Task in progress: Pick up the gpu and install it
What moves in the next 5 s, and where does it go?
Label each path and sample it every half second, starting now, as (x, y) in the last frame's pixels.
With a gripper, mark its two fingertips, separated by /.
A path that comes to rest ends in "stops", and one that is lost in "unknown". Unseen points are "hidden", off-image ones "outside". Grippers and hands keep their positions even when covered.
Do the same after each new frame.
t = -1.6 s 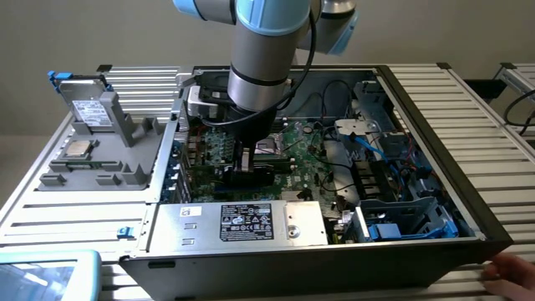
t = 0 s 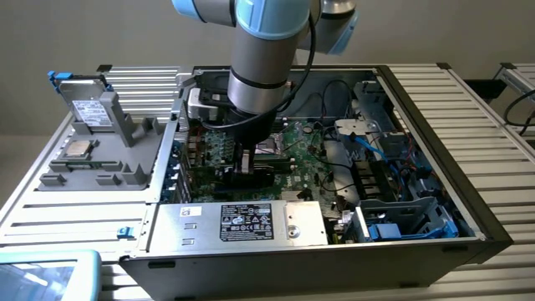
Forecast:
gripper: (237, 174)/(237, 181) (237, 173)/(237, 181) (237, 170)/(237, 183) (237, 162)/(236, 184) (236, 154)/(236, 176) (235, 146)/(235, 168) (233, 146)/(233, 161) (240, 154)/(240, 159) stops

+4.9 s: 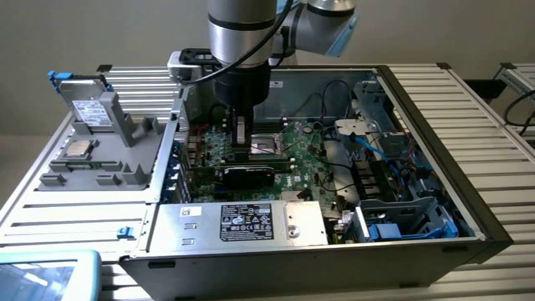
gripper: (241, 157)/(241, 157) (241, 157)/(241, 157) (238, 157)/(238, 158) (228, 160)/(228, 161) (217, 162)/(217, 163) (217, 161)/(217, 161) (216, 163)/(216, 164) (216, 165)/(216, 166) (216, 167)/(216, 168) (216, 162)/(216, 162) (226, 158)/(226, 159)

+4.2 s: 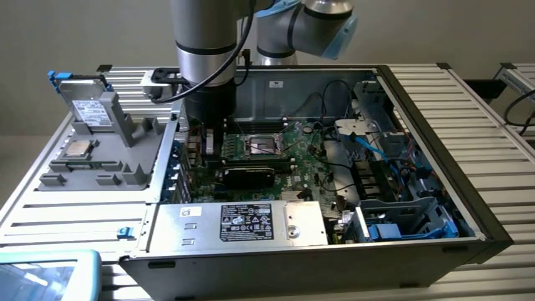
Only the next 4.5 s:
gripper: (216, 166)/(216, 167) (219, 159)/(219, 160) (232, 158)/(232, 159) (244, 157)/(244, 158) (257, 157)/(257, 158) (260, 160)/(260, 161) (260, 163)/(260, 164) (261, 166)/(261, 166) (261, 161)/(261, 162) (261, 157)/(261, 158)

